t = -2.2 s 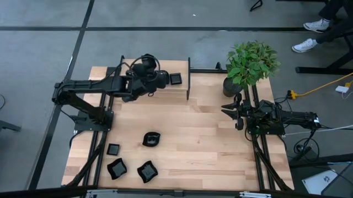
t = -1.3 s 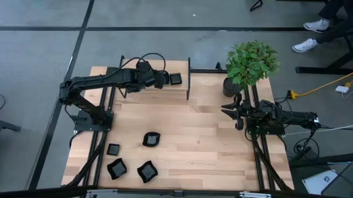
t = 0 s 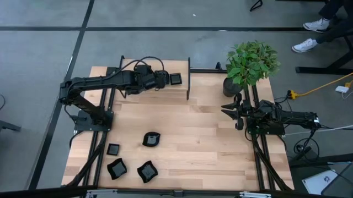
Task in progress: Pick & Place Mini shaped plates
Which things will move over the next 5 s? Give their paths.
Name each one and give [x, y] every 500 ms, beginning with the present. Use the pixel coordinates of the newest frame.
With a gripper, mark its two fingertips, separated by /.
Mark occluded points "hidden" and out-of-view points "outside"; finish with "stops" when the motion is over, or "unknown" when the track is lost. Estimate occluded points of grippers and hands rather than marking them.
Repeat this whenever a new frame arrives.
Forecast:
black leaf-shaped mini plate: [151, 139] [151, 139] [151, 139] [151, 139] [151, 139] [151, 139] [151, 139] [151, 139] [151, 138] [154, 136] [158, 134]
robot's left gripper: [148, 78]/[155, 78] [151, 92]/[160, 89] [152, 112]/[161, 109] [147, 131]/[156, 128] [145, 144]/[155, 143] [154, 141]/[162, 146] [155, 139]/[162, 144] [155, 140]/[160, 144] [157, 140]/[159, 141] [160, 139]/[160, 139] [166, 133]/[166, 133]

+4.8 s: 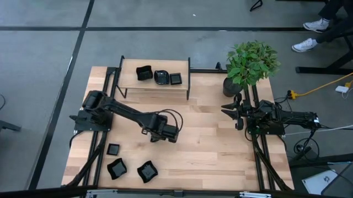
black leaf-shaped mini plate: [158, 134] hidden hidden [154, 89] [157, 83] [159, 77] [164, 73] [164, 71] [162, 75] [162, 78] [162, 79]
robot's left gripper: [163, 136]/[163, 136] [171, 124]/[171, 124] [172, 111]/[172, 111] [171, 99]/[171, 99] [173, 86]/[173, 86] [175, 76]/[175, 76] [171, 67]/[171, 67] [168, 62]/[168, 62] [162, 68]/[162, 68] [164, 72]/[164, 72] [164, 72]/[164, 69]

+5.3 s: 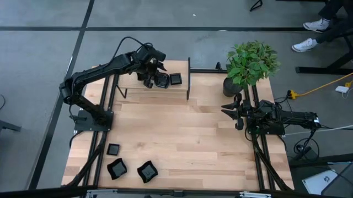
robot's left gripper: [165, 75]/[166, 71] [168, 82]/[171, 80] [170, 96]/[173, 96] [169, 115]/[173, 114] [161, 140]/[165, 138] [140, 153]/[144, 152] [116, 147]/[121, 147] [111, 149]/[115, 149] [114, 150]/[119, 150] [116, 149]/[120, 149] [118, 148]/[120, 148]

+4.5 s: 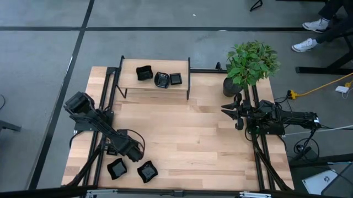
black square mini plate: [113, 150] [114, 148] [117, 145] [127, 142] hidden hidden [151, 96] [152, 92] hidden hidden [175, 75]
robot's left gripper: [116, 149]/[120, 149] [118, 148]/[120, 148] [123, 144]/[123, 144] [135, 140]/[135, 140] [147, 133]/[147, 133] [157, 123]/[157, 123] [161, 115]/[161, 115] [162, 111]/[162, 111] [168, 95]/[168, 95] [181, 79]/[181, 79] [186, 73]/[186, 73]

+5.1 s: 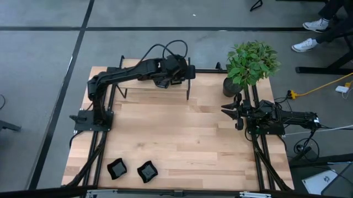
robot's left gripper: [186, 74]/[186, 74] [178, 72]/[179, 72] [178, 74]/[178, 74] [179, 75]/[179, 75] [178, 75]/[181, 74] [178, 76]/[185, 74] [179, 76]/[186, 71] [178, 77]/[187, 76] [178, 81]/[186, 86] [179, 82]/[185, 90] [177, 81]/[183, 89]

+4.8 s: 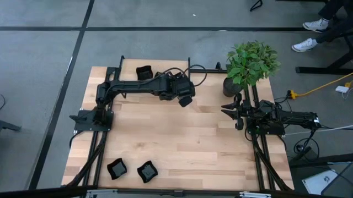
robot's left gripper: [178, 82]/[184, 90] [177, 79]/[183, 86] [179, 80]/[181, 83] [180, 81]/[182, 83] [184, 81]/[185, 83] [190, 94]/[191, 96] [183, 85]/[183, 88] [179, 81]/[180, 84] [178, 77]/[179, 85] stops

